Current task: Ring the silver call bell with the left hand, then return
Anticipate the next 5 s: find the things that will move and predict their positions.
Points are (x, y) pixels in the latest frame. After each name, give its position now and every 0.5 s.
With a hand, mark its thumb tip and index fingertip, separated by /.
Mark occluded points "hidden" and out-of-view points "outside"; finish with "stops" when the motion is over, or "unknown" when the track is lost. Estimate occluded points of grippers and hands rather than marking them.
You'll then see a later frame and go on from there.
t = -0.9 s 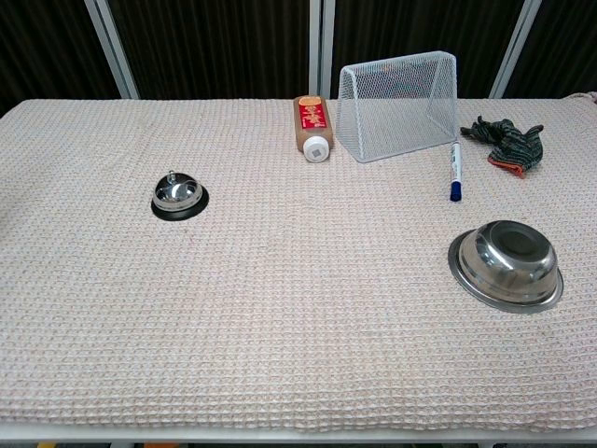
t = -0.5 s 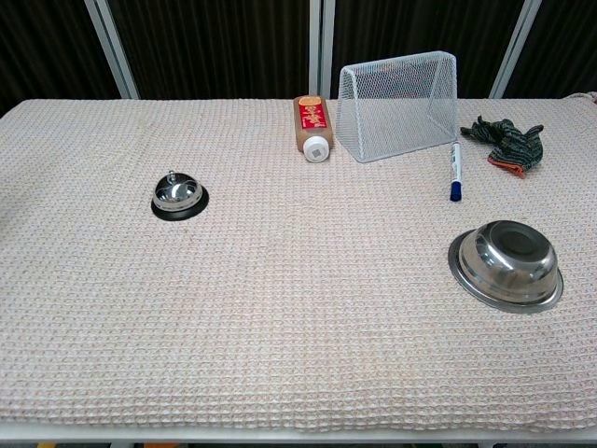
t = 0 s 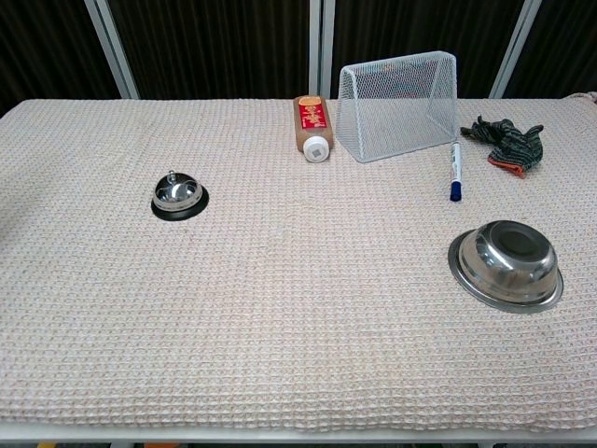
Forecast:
left robot hand: outside (76, 200)/(93, 99) (142, 219)/(156, 129) (181, 231)/(192, 147) (210, 220)/(210, 159) (208, 225)/(207, 161) (206, 245)/(205, 178) (207, 243)/(207, 177) (210, 237)/(209, 171) (210, 219)/(207, 153) (178, 164)/(153, 94)

